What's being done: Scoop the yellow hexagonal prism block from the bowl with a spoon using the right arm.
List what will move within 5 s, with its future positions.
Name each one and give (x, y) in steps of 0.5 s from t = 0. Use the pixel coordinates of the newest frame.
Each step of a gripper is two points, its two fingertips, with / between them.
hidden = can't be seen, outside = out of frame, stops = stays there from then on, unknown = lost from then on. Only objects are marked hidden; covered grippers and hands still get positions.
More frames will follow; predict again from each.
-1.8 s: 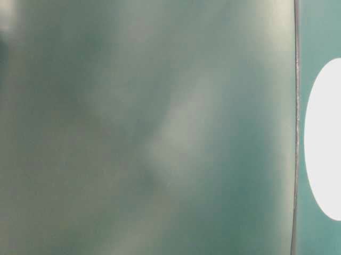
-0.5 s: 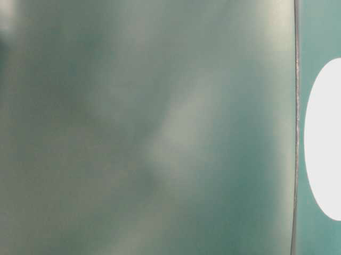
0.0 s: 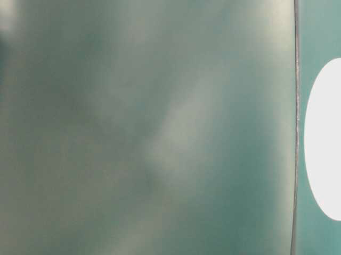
red plastic spoon: hidden (338, 36) (292, 37) (272, 59) (271, 70) (299, 85) (317, 85) (321, 79) (323, 76) (326, 75) (330, 75)
robot's right gripper: outside outside outside (246, 3)/(242, 17) (234, 21)/(235, 31) (258, 45)/(260, 50) (275, 55)/(276, 56) (281, 54)/(278, 53) (282, 56)/(279, 56) (294, 54)/(289, 54) (301, 61)/(296, 61)

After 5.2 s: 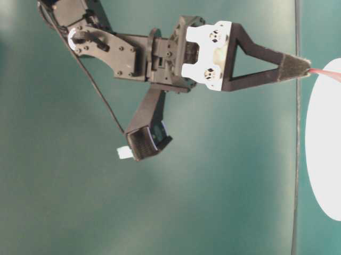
red plastic spoon: (331, 75) (331, 89) (330, 104) (329, 122) (329, 129) (330, 133) (330, 125) (320, 109) (326, 85) (333, 81) (332, 105)
robot's right gripper: (305, 61)/(299, 61) (309, 76)/(302, 74) (309, 96)/(302, 91) (302, 115)/(296, 108) (301, 125)/(295, 118) (303, 132)/(297, 124) (301, 124)/(296, 116) (276, 96)/(272, 93) (292, 80)/(285, 79) (310, 81)/(302, 79) (309, 104)/(301, 99)

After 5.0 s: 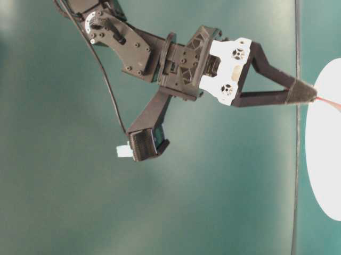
red plastic spoon: (332, 104) (330, 123) (327, 142) (328, 145) (327, 146) (320, 153) (302, 151) (299, 143) (281, 136) (250, 134) (243, 131)
yellow hexagonal prism block: hidden hidden hidden hidden (339, 188) (326, 188) (302, 182) (296, 173) (276, 167) (243, 162) (237, 156)
robot's right gripper: (310, 102)/(301, 98) (298, 126)/(292, 118) (295, 134)/(289, 126) (298, 137)/(292, 129) (299, 132)/(292, 124) (287, 125)/(282, 118) (277, 117)/(273, 112) (280, 108)/(275, 104) (272, 95)/(267, 93) (237, 92)/(236, 92) (205, 85)/(208, 85)

